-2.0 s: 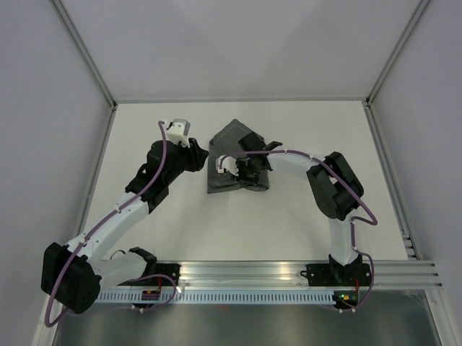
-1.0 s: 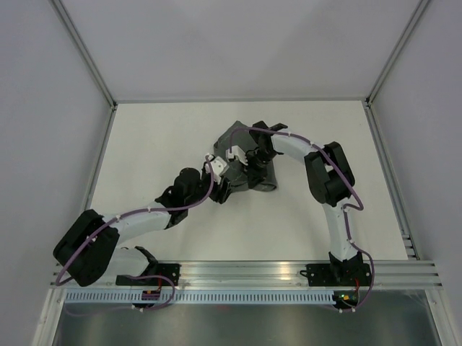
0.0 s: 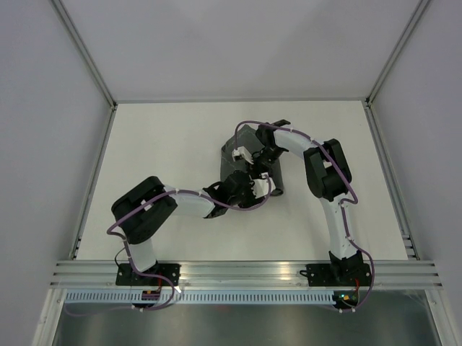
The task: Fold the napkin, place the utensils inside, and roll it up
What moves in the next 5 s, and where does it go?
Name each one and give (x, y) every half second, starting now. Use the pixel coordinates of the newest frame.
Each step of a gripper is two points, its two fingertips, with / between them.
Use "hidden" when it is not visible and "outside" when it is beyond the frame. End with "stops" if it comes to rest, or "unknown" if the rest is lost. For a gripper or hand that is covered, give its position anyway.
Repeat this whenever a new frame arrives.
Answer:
robot's left gripper: (248, 183)/(254, 197) (254, 188)/(256, 192) (258, 191)/(258, 191) (257, 189)/(257, 189) (255, 187)/(255, 187) (257, 189)/(257, 189) (255, 198)/(255, 198) (255, 200)/(255, 200) (254, 199)/(254, 199) (252, 194)/(254, 195) (227, 171)/(233, 173)
robot's right gripper: (257, 192)/(257, 190) (259, 193)/(259, 191) (263, 195)/(263, 189) (274, 185)/(276, 176) (282, 186)/(285, 172) (270, 201)/(271, 184) (263, 202)/(263, 185) (257, 200)/(256, 187) (257, 198)/(257, 195) stops

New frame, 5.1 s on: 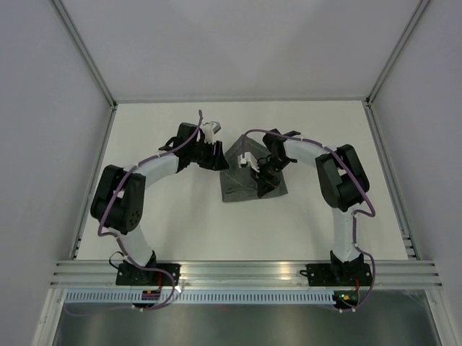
dark grey cloth napkin: (251, 172) (252, 172) (253, 172) (254, 172) (255, 173) (259, 172) (263, 172) (266, 172) (267, 173) (267, 178) (266, 181)
robot's left gripper: (220, 164)/(228, 166) (231, 172)/(242, 181) (253, 191)/(260, 204) (253, 189)/(258, 202) (259, 191)/(262, 201) (263, 195)/(264, 199) (265, 195)/(266, 199) (269, 195)/(269, 198) (270, 196)/(270, 198) (270, 202)/(271, 204) (270, 204)/(271, 205)
robot's right gripper: (259, 196)/(259, 194) (260, 195)/(259, 194) (261, 196)/(261, 195) (261, 197)/(261, 196) (262, 197)/(262, 197) (265, 197)/(265, 196) (269, 196)/(270, 190) (283, 171)/(287, 164) (284, 198)/(289, 183) (272, 202)/(274, 186) (272, 207)/(273, 193)

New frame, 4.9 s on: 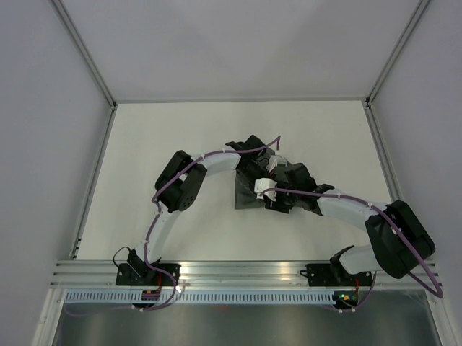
dark grey cloth napkin: (266, 181) (267, 182) (269, 181) (275, 179) (282, 180) (282, 180) (282, 180) (282, 179) (281, 179) (279, 182) (278, 187)
robot's left gripper: (270, 204)/(271, 205) (271, 205)/(272, 206) (269, 202)/(272, 204) (251, 179)/(258, 182) (253, 176)/(262, 185) (272, 189)/(275, 202) (275, 195)/(276, 199) (277, 195)/(278, 200) (278, 197)/(279, 201) (276, 201)/(276, 203) (275, 208)/(276, 209)
robot's right gripper: (271, 206)/(273, 192) (272, 207)/(273, 199) (273, 206)/(273, 202) (277, 201)/(277, 199) (282, 201)/(282, 200) (283, 201)/(283, 200) (283, 201)/(283, 200) (285, 200)/(285, 196) (299, 176)/(300, 169) (297, 197)/(301, 182) (282, 211)/(285, 194)

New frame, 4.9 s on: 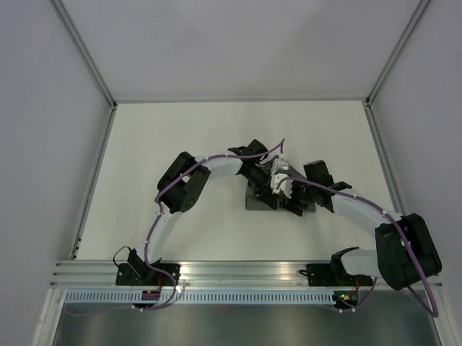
dark grey cloth napkin: (279, 187) (278, 188) (279, 188) (280, 188) (284, 188) (291, 188) stops
robot's left gripper: (275, 207)/(276, 209) (275, 208)/(276, 210) (275, 207)/(276, 209) (269, 196)/(273, 200) (249, 164)/(257, 170) (269, 180)/(275, 193) (281, 197)/(283, 211) (288, 195)/(289, 208) (289, 202)/(289, 202) stops
robot's right gripper: (284, 209)/(287, 192) (280, 211)/(281, 199) (280, 210)/(280, 204) (278, 209)/(279, 204) (286, 206)/(286, 202) (292, 205)/(291, 204) (292, 204)/(291, 203) (290, 205)/(290, 203) (291, 203)/(293, 198) (296, 181)/(303, 170) (303, 185)/(314, 170)

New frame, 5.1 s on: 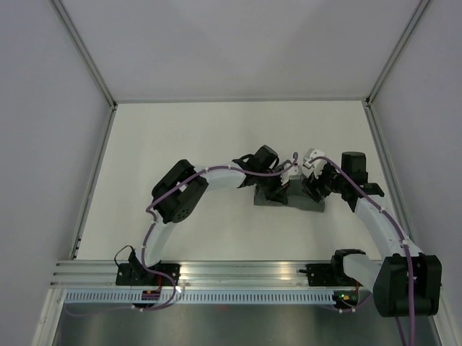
robot's left gripper: (286, 203)/(286, 203) (285, 205)/(285, 205) (284, 208)/(284, 208) (282, 205)/(285, 208) (272, 182)/(277, 186) (254, 164)/(263, 170) (276, 190)/(281, 203) (282, 195)/(285, 212) (285, 200)/(286, 206) stops
robot's right gripper: (302, 189)/(313, 174) (290, 214)/(295, 197) (287, 210)/(290, 201) (286, 208)/(287, 203) (287, 207)/(287, 203) (288, 204)/(289, 202) (288, 204)/(288, 201) (288, 204)/(288, 201) (288, 203)/(288, 201) (288, 205)/(289, 199) (291, 194)/(293, 185)

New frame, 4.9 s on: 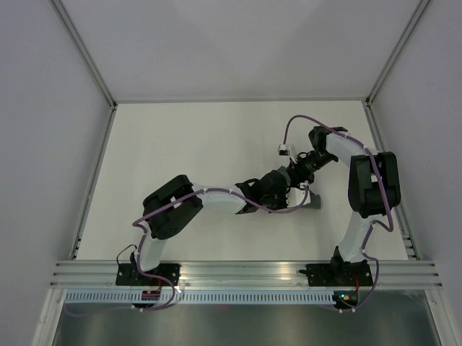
dark grey cloth napkin: (285, 192) (284, 196) (282, 197) (282, 201) stops
robot's left gripper: (285, 200)/(286, 204) (283, 202)/(284, 206) (284, 202)/(285, 205) (283, 206)/(285, 208) (280, 209)/(283, 212) (278, 206)/(283, 210) (264, 184)/(270, 188) (252, 175)/(259, 182) (278, 193)/(283, 206) (280, 197)/(282, 210) (281, 202)/(282, 208)
robot's right gripper: (290, 195)/(292, 187) (303, 190)/(308, 181) (301, 211)/(306, 196) (289, 214)/(291, 197) (285, 216)/(286, 204) (286, 213)/(286, 207) (286, 211)/(286, 206) (286, 209)/(286, 205) stops

